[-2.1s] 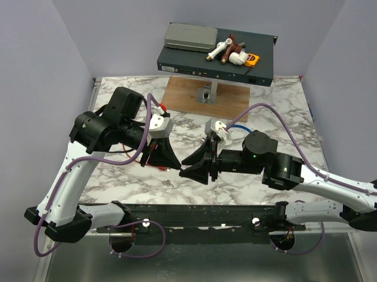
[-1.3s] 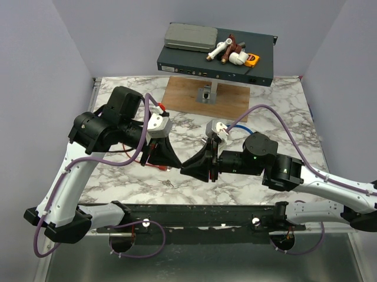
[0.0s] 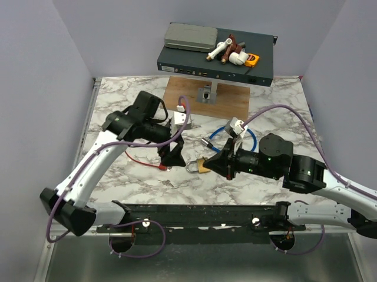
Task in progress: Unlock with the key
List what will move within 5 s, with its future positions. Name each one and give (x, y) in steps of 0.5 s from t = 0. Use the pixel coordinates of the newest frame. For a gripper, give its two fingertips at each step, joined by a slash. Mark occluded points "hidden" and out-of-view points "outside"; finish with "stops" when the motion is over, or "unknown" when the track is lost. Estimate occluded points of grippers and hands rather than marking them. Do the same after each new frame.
brass padlock: (199, 166) (199, 166) (199, 167) (200, 169) (209, 173) (210, 173) (200, 170) (190, 167) (181, 164) (182, 168) (181, 174)
small key: (204, 160) (232, 144) (234, 142) (234, 141) (232, 141) (231, 141) (229, 139) (226, 138) (224, 136) hidden hidden
robot's left gripper: (184, 144)/(186, 164) (192, 154)/(198, 171) (196, 156)/(204, 173) (201, 164)/(207, 178) (203, 170)/(209, 188) (204, 166)/(210, 184) (210, 170)/(213, 180) (207, 164)/(209, 174) (186, 160)/(181, 174) (189, 163)/(184, 175) (190, 166)/(188, 172)
robot's right gripper: (204, 162)/(204, 162) (229, 146)/(230, 146) (233, 142)/(233, 142) (232, 143)/(232, 142) (229, 143)/(229, 143) (229, 143)/(229, 143) (232, 141)/(232, 140) (236, 133)/(236, 133) (220, 139)/(220, 139) (213, 150)/(213, 149) (213, 167)/(213, 167)

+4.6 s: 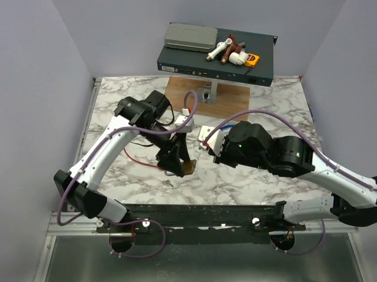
brass padlock: (183, 168) (181, 175) (180, 182) (179, 184) stops
robot's left gripper: (189, 163)/(185, 174) (190, 169)/(188, 174) (190, 180)/(188, 186) (191, 182)/(188, 189) stops
robot's right gripper: (213, 151)/(213, 151) (212, 169)/(212, 169) (207, 178)/(207, 178) (205, 184)/(205, 183) stops

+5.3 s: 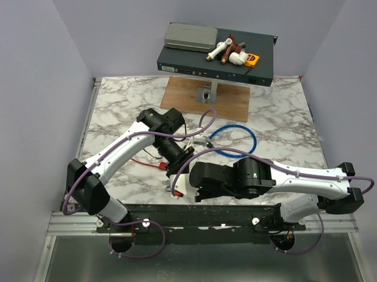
robot's right gripper: (202, 184)/(202, 184) (202, 183)/(202, 183) (200, 182)/(200, 182) (200, 183)/(199, 183) (198, 184)/(198, 184) (198, 185)/(198, 185) (198, 189)/(198, 189) (198, 189)/(198, 189) (197, 190)/(197, 190) (193, 189)/(192, 189) (192, 190)/(191, 179)

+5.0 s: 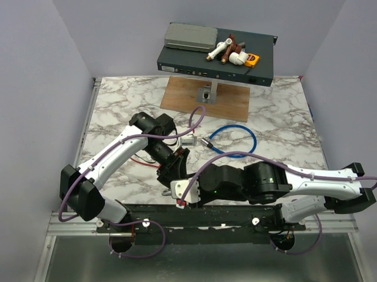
brass padlock: (176, 190) (178, 187) (178, 186) (179, 182) (180, 176) (181, 169) (177, 166) (175, 165) (175, 164) (176, 160) (176, 159)
robot's left gripper: (188, 187)/(183, 193) (190, 182)/(184, 189) (189, 182)/(183, 189) (188, 177)/(183, 186) (180, 143)/(176, 167) (173, 146)/(173, 174) (183, 154)/(180, 179) (182, 170)/(182, 175) (184, 166)/(184, 169) (182, 152)/(182, 155) (181, 156)/(181, 159)
robot's right gripper: (192, 190)/(191, 178) (191, 194)/(189, 179) (187, 192)/(185, 182) (184, 181)/(183, 180) (189, 169)/(189, 168) (186, 167)/(186, 166) (177, 164)/(177, 163) (176, 166)/(176, 165) (177, 159)/(182, 143) (194, 150)/(198, 142) (188, 144)/(191, 138)

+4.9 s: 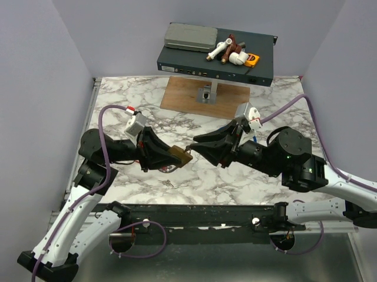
brass padlock: (177, 158) (175, 161) (174, 160) (173, 157) (170, 159) (166, 162) (163, 154) (161, 145) (169, 144) (172, 153) (170, 155)
small key: (188, 149) (186, 152) (186, 152) (185, 150) (181, 152) (176, 157) (175, 150) (174, 143) (181, 139) (185, 148) (186, 151)
robot's left gripper: (182, 155)/(182, 158) (181, 158)/(180, 161) (180, 157)/(180, 160) (178, 153)/(178, 156) (176, 154)/(176, 157) (172, 161)/(171, 164) (170, 149)/(170, 153) (166, 141)/(167, 145) (176, 139)/(176, 142) (178, 153)/(178, 156) (179, 155)/(179, 158)
robot's right gripper: (190, 144)/(193, 138) (187, 145)/(189, 142) (187, 146)/(187, 145) (185, 145)/(185, 145) (181, 150)/(181, 150) (173, 158)/(173, 158) (173, 146)/(173, 146) (173, 139)/(173, 139) (185, 167)/(191, 150) (189, 164)/(193, 144) (167, 161)/(172, 141)

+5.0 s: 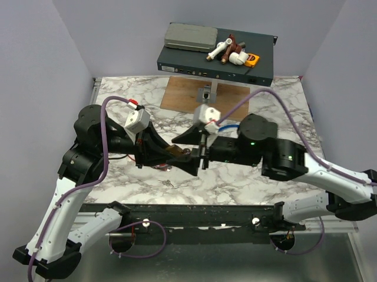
brass padlock: (170, 155) (168, 160) (169, 161) (174, 158) (180, 155) (185, 152) (179, 152) (176, 153) (176, 154) (182, 154) (188, 155)
small key: (186, 151) (184, 158) (184, 159) hidden hidden hidden hidden hidden hidden hidden hidden
robot's left gripper: (179, 155)/(179, 158) (178, 161)/(177, 165) (178, 162)/(177, 166) (178, 163)/(177, 167) (178, 143)/(179, 166) (163, 140)/(169, 162) (168, 152)/(168, 168) (165, 153)/(165, 154) (163, 150)/(163, 151) (172, 153)/(171, 156) (164, 137)/(165, 151)
robot's right gripper: (166, 161)/(171, 142) (167, 165)/(171, 146) (170, 167)/(172, 150) (170, 158)/(170, 156) (178, 146)/(178, 145) (185, 145)/(185, 144) (180, 140)/(180, 139) (176, 140)/(177, 139) (179, 144)/(180, 144) (191, 145)/(192, 145) (189, 148)/(189, 148)

